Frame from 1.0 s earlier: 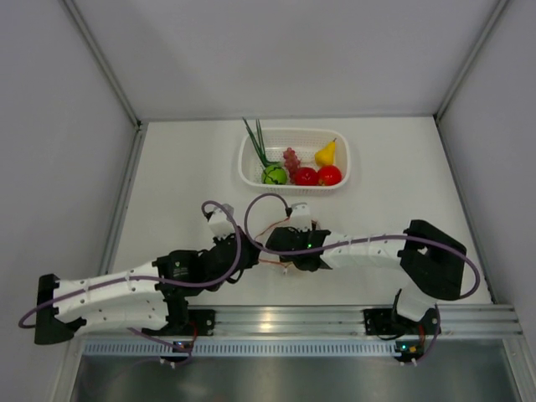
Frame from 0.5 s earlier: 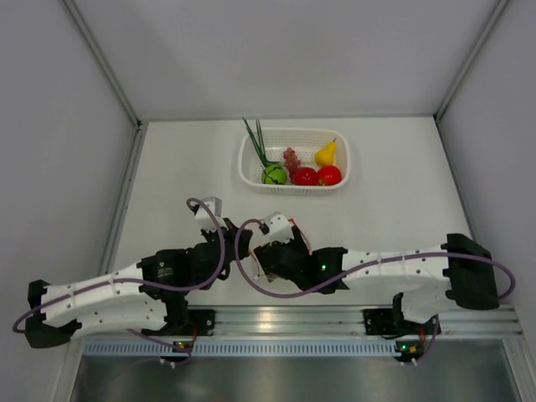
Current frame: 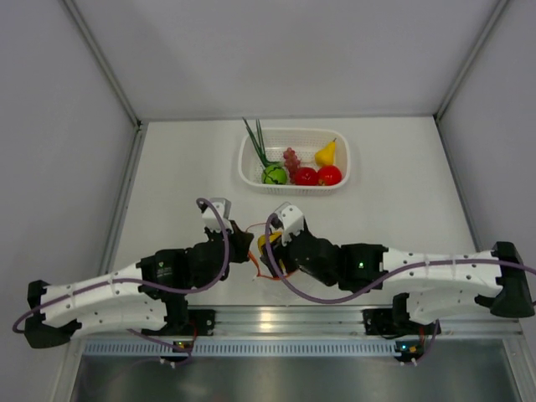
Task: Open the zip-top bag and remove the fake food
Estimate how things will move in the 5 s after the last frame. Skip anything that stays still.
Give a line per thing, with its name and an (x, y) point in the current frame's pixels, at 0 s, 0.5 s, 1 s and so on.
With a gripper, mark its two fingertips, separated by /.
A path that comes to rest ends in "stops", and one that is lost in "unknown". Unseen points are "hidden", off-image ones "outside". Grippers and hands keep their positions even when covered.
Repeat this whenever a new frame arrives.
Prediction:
clear zip-top bag with orange seal: (275, 249) (273, 245) (252, 238) (208, 221) (183, 221) (188, 222) (193, 222) stops
yellow bell pepper: (273, 247) (279, 234) (305, 167) (298, 155) (296, 152) (304, 150) stops
robot's left gripper: (251, 234)/(251, 234) (251, 235)/(251, 235) (223, 224)/(223, 224) (176, 209)/(176, 209) (172, 208)/(172, 208) (193, 206)/(196, 205) (200, 209)/(225, 204) (159, 212)/(194, 203) (135, 225)/(169, 219) (137, 225)/(171, 220) (145, 223)/(179, 218)
robot's right gripper: (263, 256)/(283, 239) (263, 244)/(280, 227) (290, 173)/(312, 168) (298, 149)/(319, 150) (283, 153)/(308, 152) (320, 147)/(351, 145) (352, 181)/(385, 179) (385, 201)/(421, 198) (410, 217)/(450, 216) (409, 215)/(450, 215) (397, 212)/(436, 211)

